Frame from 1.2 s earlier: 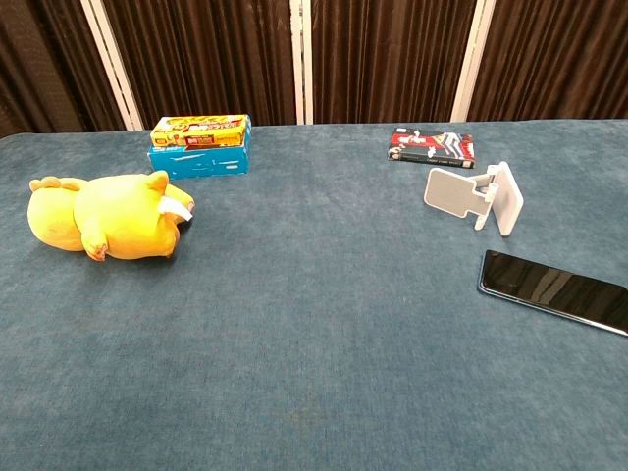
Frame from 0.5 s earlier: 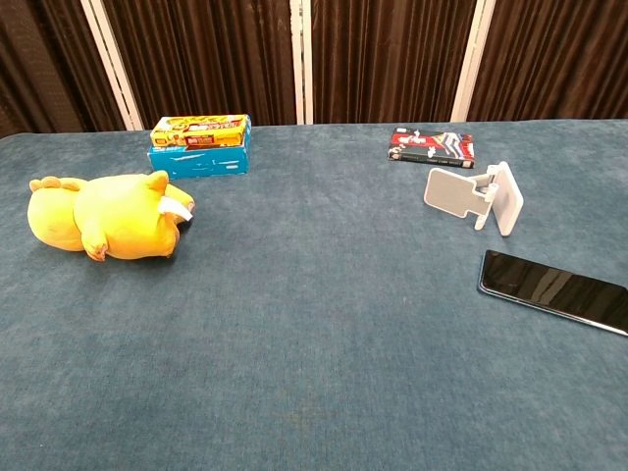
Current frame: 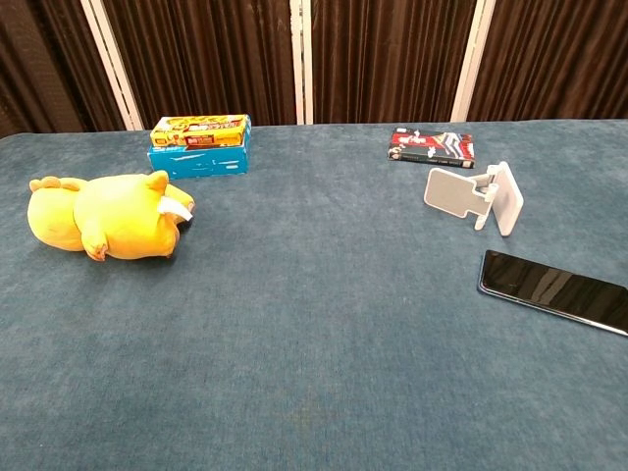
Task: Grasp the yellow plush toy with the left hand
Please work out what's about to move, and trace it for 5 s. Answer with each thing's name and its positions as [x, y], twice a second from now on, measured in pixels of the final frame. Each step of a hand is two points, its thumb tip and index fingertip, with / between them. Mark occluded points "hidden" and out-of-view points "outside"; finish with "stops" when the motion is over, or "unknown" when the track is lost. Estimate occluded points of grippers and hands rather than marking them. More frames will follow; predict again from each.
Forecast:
yellow plush toy: [110, 216] [110, 216] [110, 216] [110, 216] [111, 217] [122, 220] [127, 222] [108, 222] [95, 220] [108, 221] [114, 219]
left robot hand: outside outside [9, 154]/[76, 121] [44, 174]/[102, 143] [81, 199]/[130, 170] [103, 217]/[152, 183] [113, 223]/[164, 188] [81, 224]/[130, 187] [59, 221]/[108, 184] [75, 220]/[129, 185] [83, 214]/[140, 181]

